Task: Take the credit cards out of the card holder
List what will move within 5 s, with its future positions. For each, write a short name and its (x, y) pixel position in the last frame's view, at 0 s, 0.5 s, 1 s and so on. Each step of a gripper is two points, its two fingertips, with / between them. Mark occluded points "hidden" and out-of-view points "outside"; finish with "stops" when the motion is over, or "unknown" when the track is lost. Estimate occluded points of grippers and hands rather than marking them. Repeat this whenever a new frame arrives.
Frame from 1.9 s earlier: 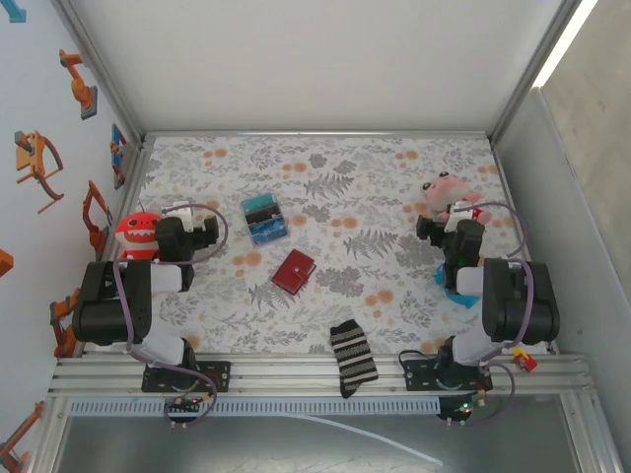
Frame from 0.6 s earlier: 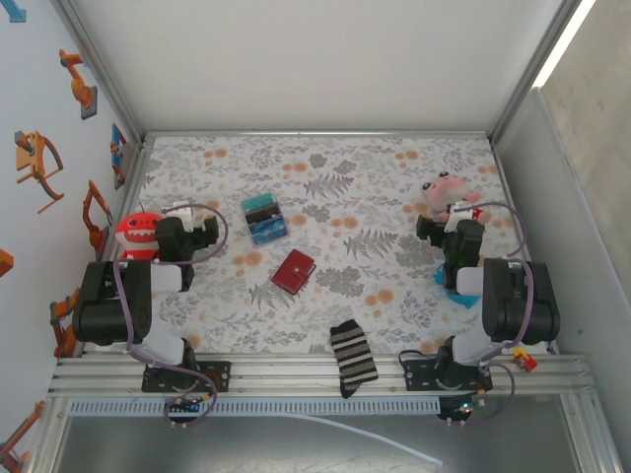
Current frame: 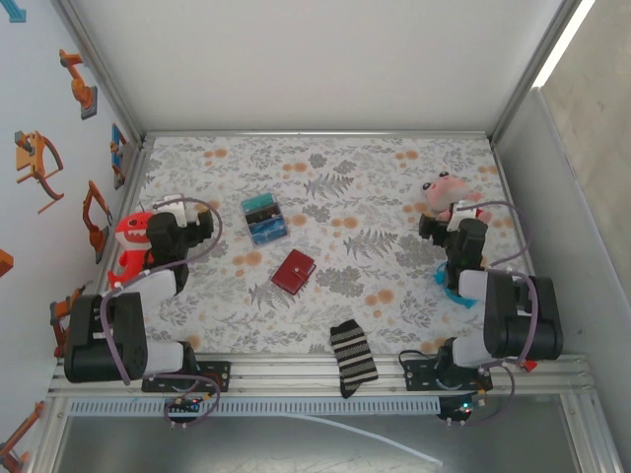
robot's left gripper: (169, 215)/(203, 212) (197, 209)/(230, 208) (249, 247)/(280, 254) (276, 263)/(304, 277) (280, 271)/(306, 288) (276, 267)/(303, 284) (278, 269)/(304, 287) (277, 273)/(303, 292) (281, 275)/(304, 290) (285, 274)/(305, 286) (284, 274)/(309, 284)
robot's right gripper: (430, 214)/(463, 218) (441, 203)/(476, 212) (420, 216)/(456, 226) (414, 228)/(450, 240) (417, 231)/(452, 244) (416, 232)/(452, 245) (413, 234)/(448, 247) (408, 232)/(443, 244) (379, 239)/(410, 253) (337, 253)/(361, 265) (334, 252)/(358, 264)

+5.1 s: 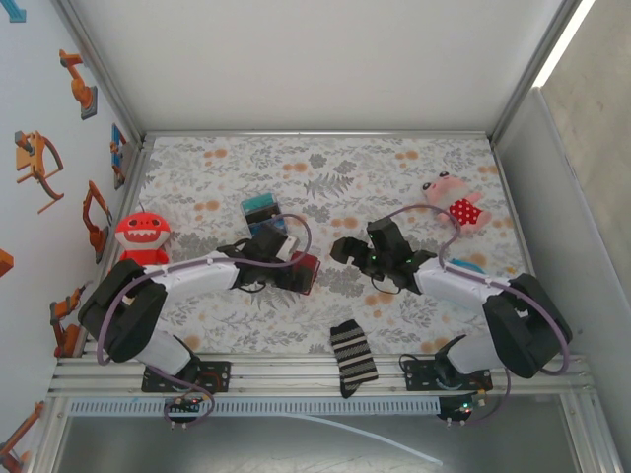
red card holder: (303, 273) (303, 273) (307, 272) (308, 260) (313, 247) (317, 245) (317, 242) (311, 236) (302, 227) (300, 225) (297, 230)
robot's left gripper: (282, 273)/(308, 281) (281, 277)/(298, 280) (291, 281)/(295, 282) (296, 271)/(298, 271) (300, 260)/(301, 260) (303, 259)/(306, 259) (303, 253)/(315, 253) (271, 239)/(291, 244) (284, 236)/(293, 246) (294, 235)/(297, 239) (293, 239)/(295, 241)
robot's right gripper: (335, 252)/(359, 264) (338, 252)/(363, 264) (337, 251)/(362, 263) (323, 249)/(345, 259) (315, 244)/(335, 251) (315, 236)/(325, 239) (317, 234)/(320, 234) (314, 226)/(317, 227) (302, 218)/(303, 218) (300, 217)/(300, 217) (300, 218)/(307, 219)

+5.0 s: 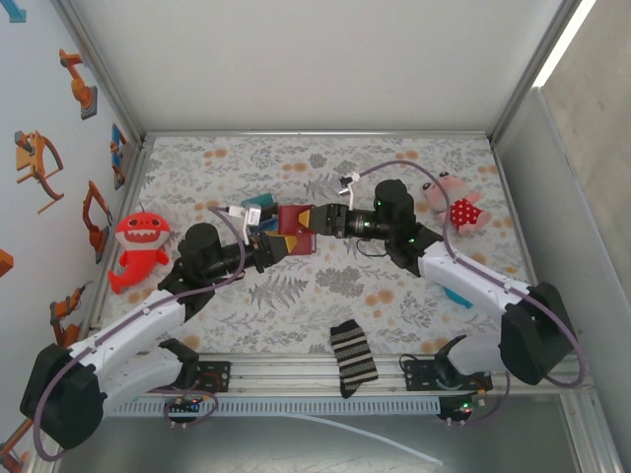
red card holder: (297, 230) (285, 228) (284, 229) (284, 229) (284, 229) (284, 229) (284, 229) (284, 229) (284, 229) (282, 226) (290, 225)
robot's left gripper: (293, 239)/(295, 241) (280, 236)/(283, 238) (281, 236)/(284, 238) (281, 237)/(284, 238) (281, 237)/(284, 238) (281, 237)/(284, 238) (280, 236)/(283, 237) (279, 236)/(282, 237) (280, 236)/(283, 237) (278, 233)/(281, 234) (286, 234)/(289, 235)
robot's right gripper: (300, 218)/(308, 219) (308, 219)/(319, 218) (291, 225)/(302, 222) (283, 228)/(296, 225) (284, 226)/(297, 223) (288, 226)/(294, 224) (289, 224)/(289, 224) (290, 224)/(290, 224) (292, 225)/(292, 225) (304, 227)/(304, 227) (308, 227)/(322, 223)

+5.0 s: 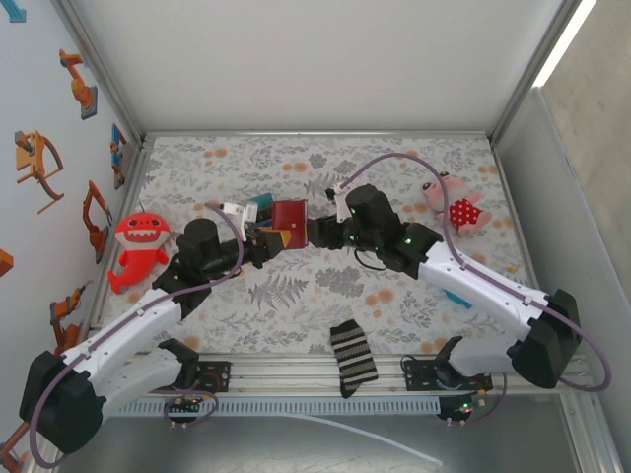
red card holder: (290, 225) (299, 224) (300, 223) (299, 223) (296, 217) (297, 220) (306, 223) (317, 219) stops
robot's left gripper: (286, 234)/(288, 235) (294, 234)/(295, 236) (295, 233)/(295, 235) (295, 233)/(295, 236) (293, 229)/(294, 231) (296, 227)/(298, 235) (304, 224)/(313, 234) (317, 226)/(329, 232) (309, 224)/(323, 227) stops
robot's right gripper: (307, 227)/(322, 223) (312, 234)/(319, 230) (316, 233)/(321, 230) (316, 231)/(320, 228) (313, 226)/(317, 222) (311, 230)/(311, 229) (324, 230)/(324, 229) (337, 226)/(338, 226) (343, 229)/(344, 229) stops

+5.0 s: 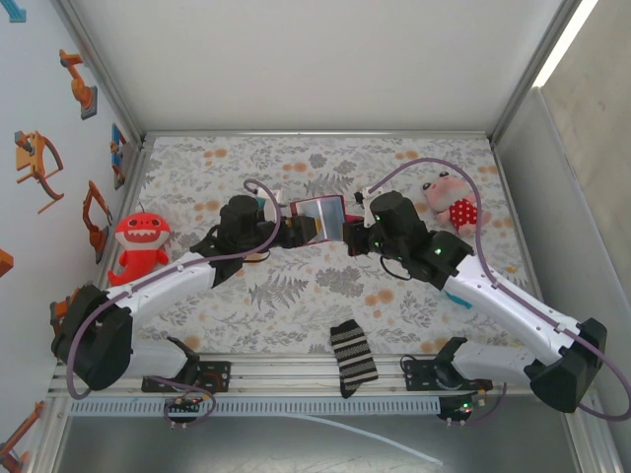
red card holder: (317, 221) (317, 218) (317, 218) (322, 217) (326, 216) (329, 216) (331, 215) (326, 213) (318, 214) (317, 215) (314, 217)
robot's left gripper: (308, 224)/(320, 226) (312, 227)/(315, 228) (317, 229)/(318, 230) (320, 226)/(321, 226) (323, 227)/(324, 228) (306, 228)/(316, 231) (302, 225)/(315, 229) (300, 224)/(315, 228) (291, 225)/(310, 229) (300, 223)/(306, 225) (305, 223)/(306, 224)
robot's right gripper: (345, 227)/(345, 227) (343, 225)/(344, 224) (341, 225)/(341, 225) (341, 223)/(348, 221) (347, 221)/(349, 221) (350, 225)/(353, 224) (350, 225)/(353, 225) (344, 225)/(346, 224) (339, 224)/(341, 223) (334, 226)/(336, 225) (324, 226)/(328, 224)

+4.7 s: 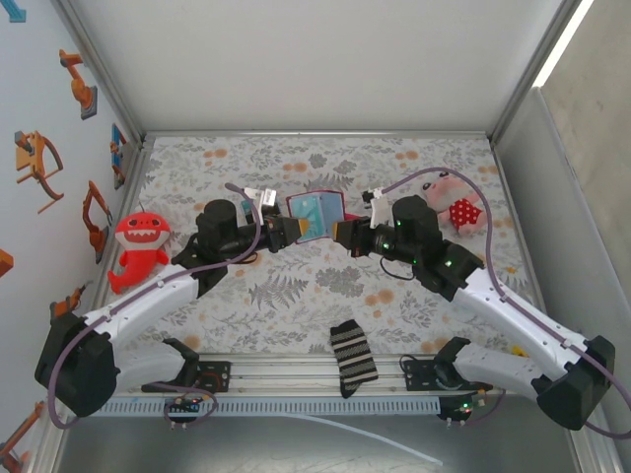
red card holder: (317, 216) (312, 217) (308, 219) (314, 225) (320, 232) (331, 237) (344, 242) (343, 250) (337, 257) (336, 262) (334, 265)
robot's left gripper: (304, 223)/(306, 225) (305, 223)/(306, 224) (298, 225)/(300, 226) (296, 226)/(298, 227) (291, 230)/(294, 230) (312, 244)/(314, 244) (326, 245)/(329, 246) (326, 252)/(329, 252) (322, 260)/(324, 259) (321, 266)/(325, 265) (300, 266)/(319, 264)
robot's right gripper: (332, 227)/(334, 226) (324, 221)/(327, 220) (328, 221)/(340, 218) (326, 226)/(344, 224) (346, 227)/(369, 226) (366, 232)/(390, 232) (376, 230)/(401, 230) (382, 234)/(408, 234) (365, 241)/(387, 240) (350, 245)/(367, 244) (346, 244)/(360, 244)

